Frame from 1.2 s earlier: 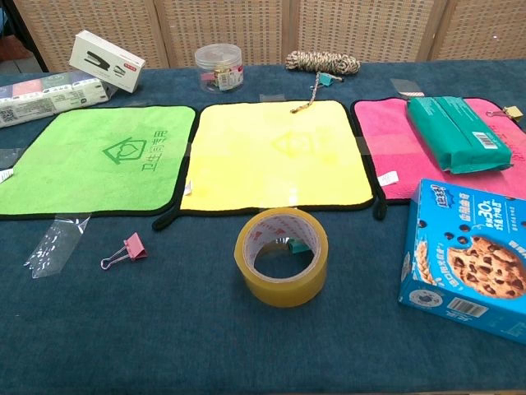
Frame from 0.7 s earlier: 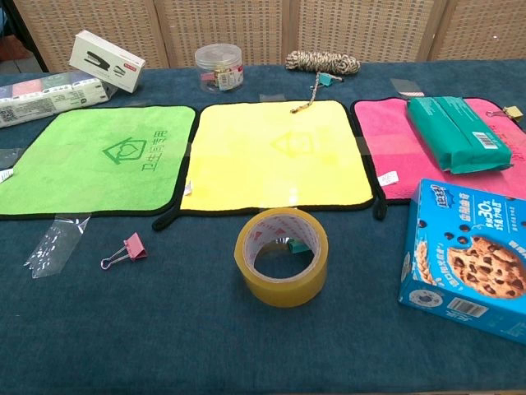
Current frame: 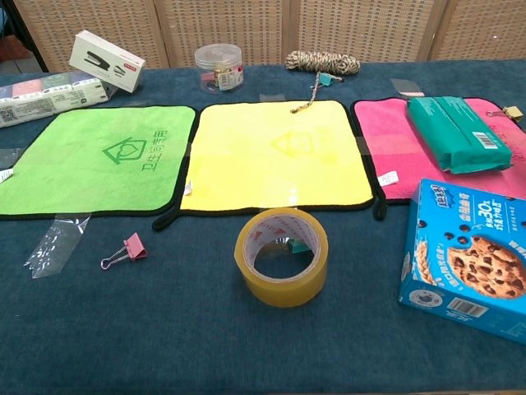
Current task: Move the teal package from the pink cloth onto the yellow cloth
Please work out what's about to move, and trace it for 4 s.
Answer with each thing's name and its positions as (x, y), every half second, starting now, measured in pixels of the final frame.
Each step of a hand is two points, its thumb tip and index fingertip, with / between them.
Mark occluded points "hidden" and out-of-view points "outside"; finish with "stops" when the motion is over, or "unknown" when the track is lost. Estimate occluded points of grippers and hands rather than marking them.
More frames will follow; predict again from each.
teal package: (456, 134) (456, 134) (450, 134) (414, 134) (365, 135) (308, 137) (278, 137) stops
black five-fingered robot hand: outside (492, 148)/(485, 90) (463, 161)/(456, 108) (423, 162)/(416, 109) (377, 165)/(367, 109) (319, 170)/(310, 111) (288, 172)/(279, 110) (336, 160)/(316, 83) (411, 146)/(378, 50)

